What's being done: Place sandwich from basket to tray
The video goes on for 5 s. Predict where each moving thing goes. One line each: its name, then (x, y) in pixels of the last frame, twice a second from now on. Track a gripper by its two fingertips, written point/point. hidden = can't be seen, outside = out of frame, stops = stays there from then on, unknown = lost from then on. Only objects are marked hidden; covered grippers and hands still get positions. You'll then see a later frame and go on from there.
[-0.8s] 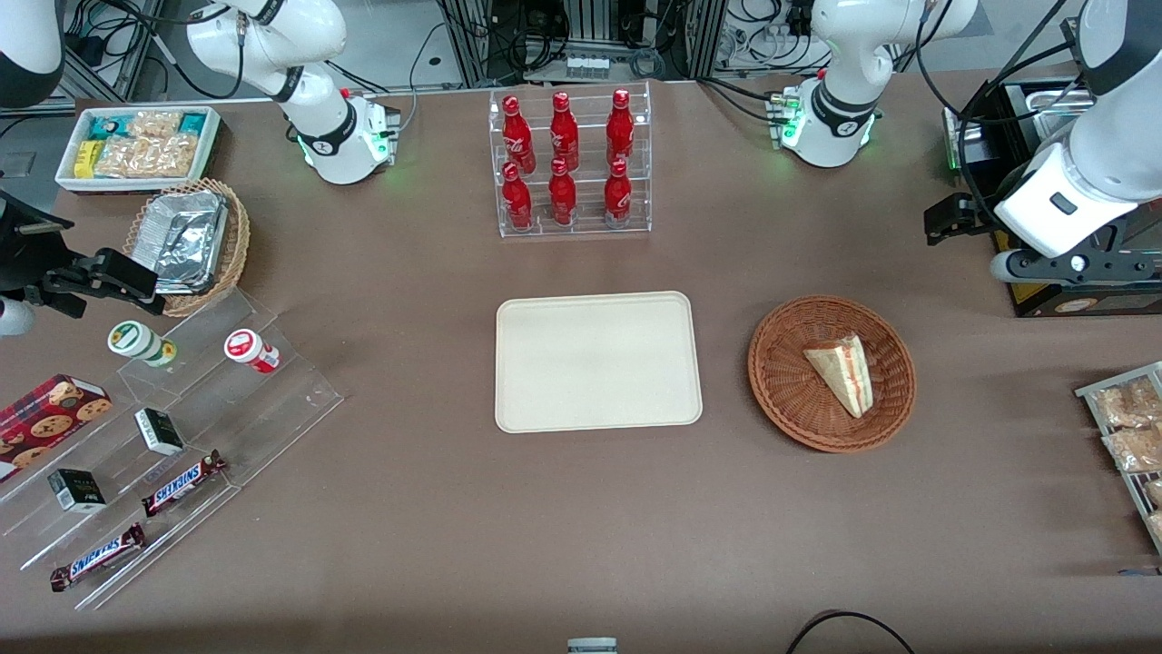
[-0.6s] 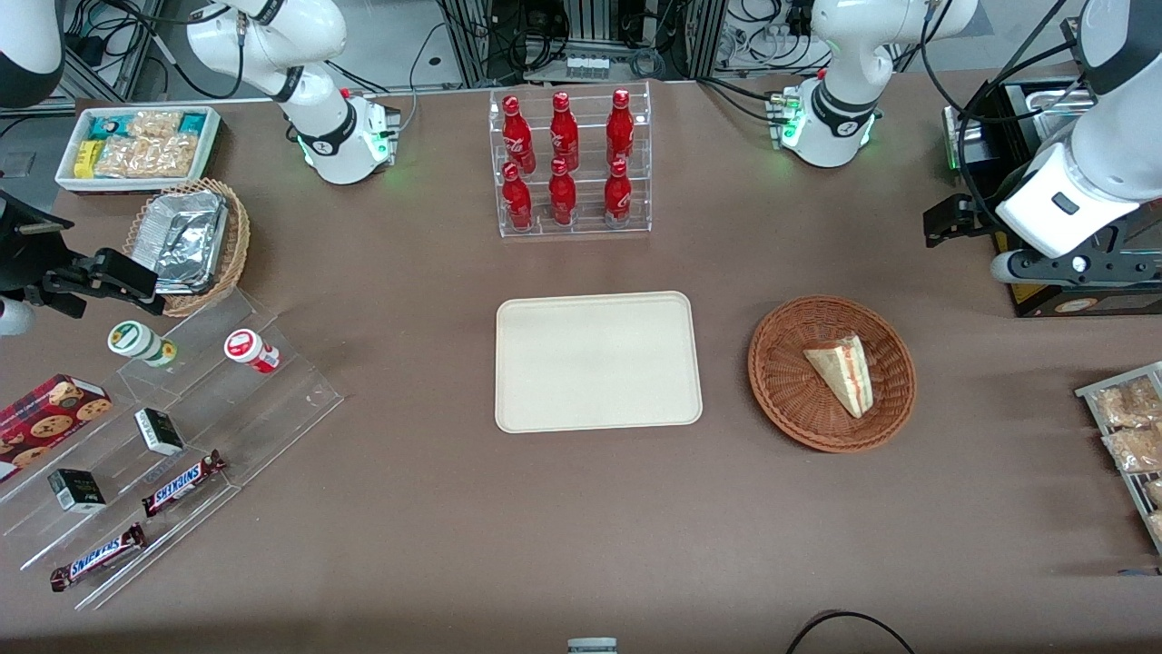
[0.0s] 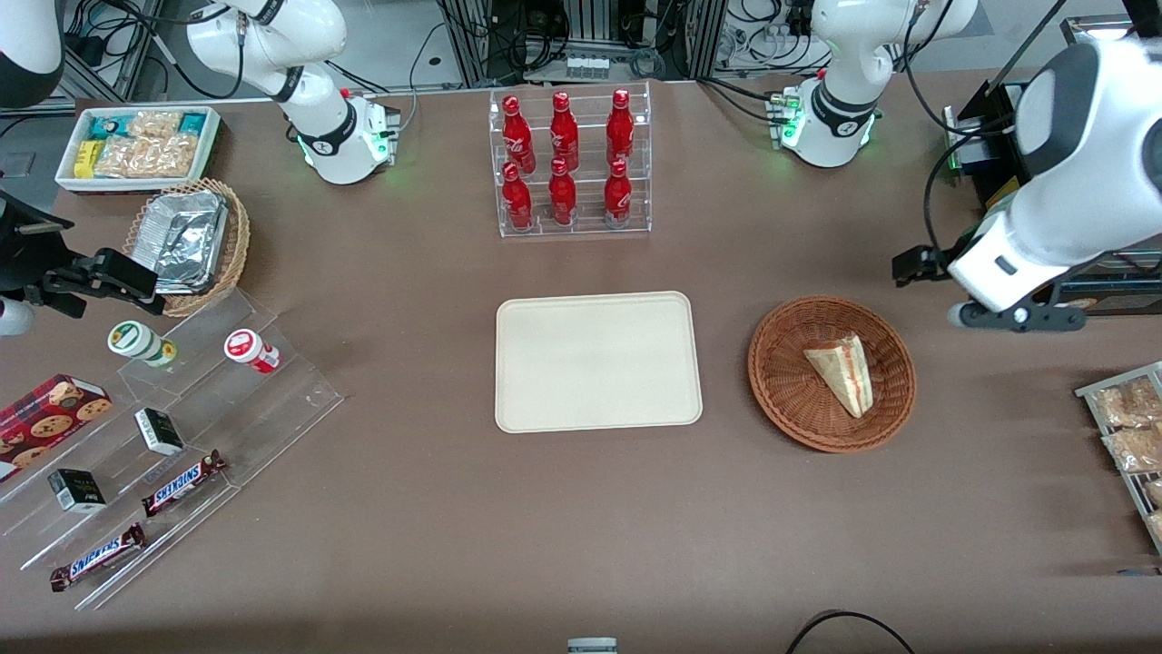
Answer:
wedge sandwich: (842, 372) (842, 372) (842, 372) (842, 372) (842, 372) (842, 372) (850, 367) (811, 363) (751, 364) (683, 367) (615, 370)
gripper: (900, 281)/(967, 283) (862, 321)/(920, 323) (851, 337)/(902, 326) (838, 353)/(877, 325) (830, 362)/(866, 333) (828, 364)/(855, 342) (844, 354)/(853, 346) (815, 344)/(826, 339) (731, 342)/(739, 340) (649, 355)/(656, 353) (601, 348)/(608, 346)

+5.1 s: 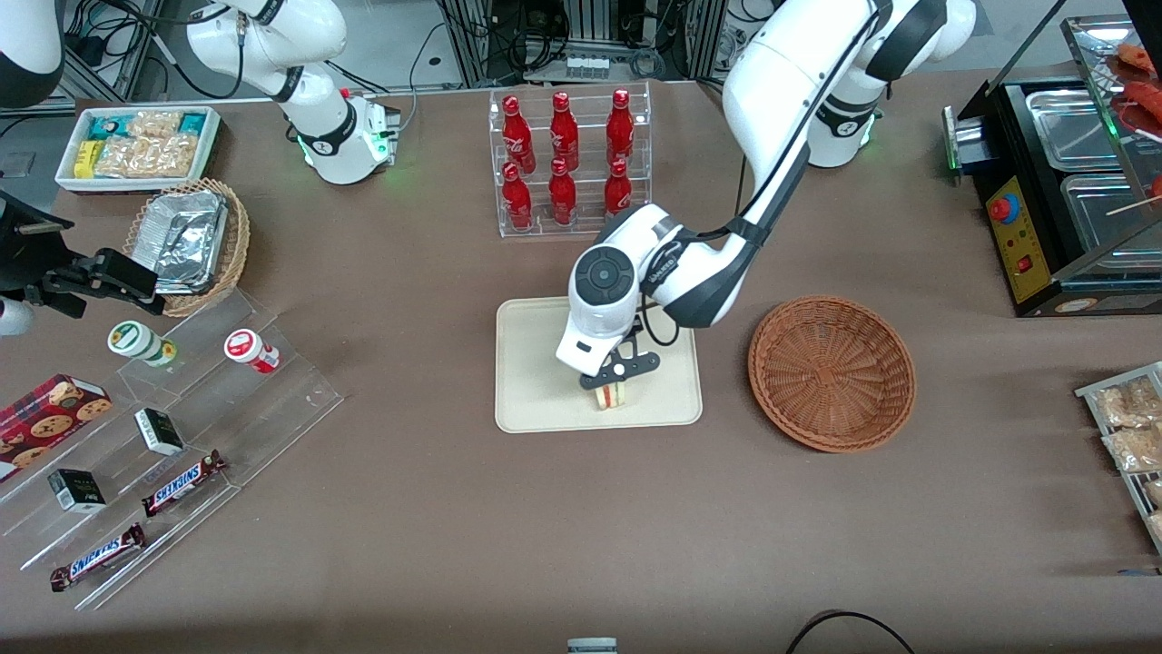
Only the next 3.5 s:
gripper: (598, 348)/(606, 345) (589, 341)/(596, 339) (572, 350)/(602, 341) (598, 349)/(651, 337) (669, 360)/(725, 351) (709, 352)/(766, 344) (729, 336)/(789, 327) (814, 301)/(880, 299)

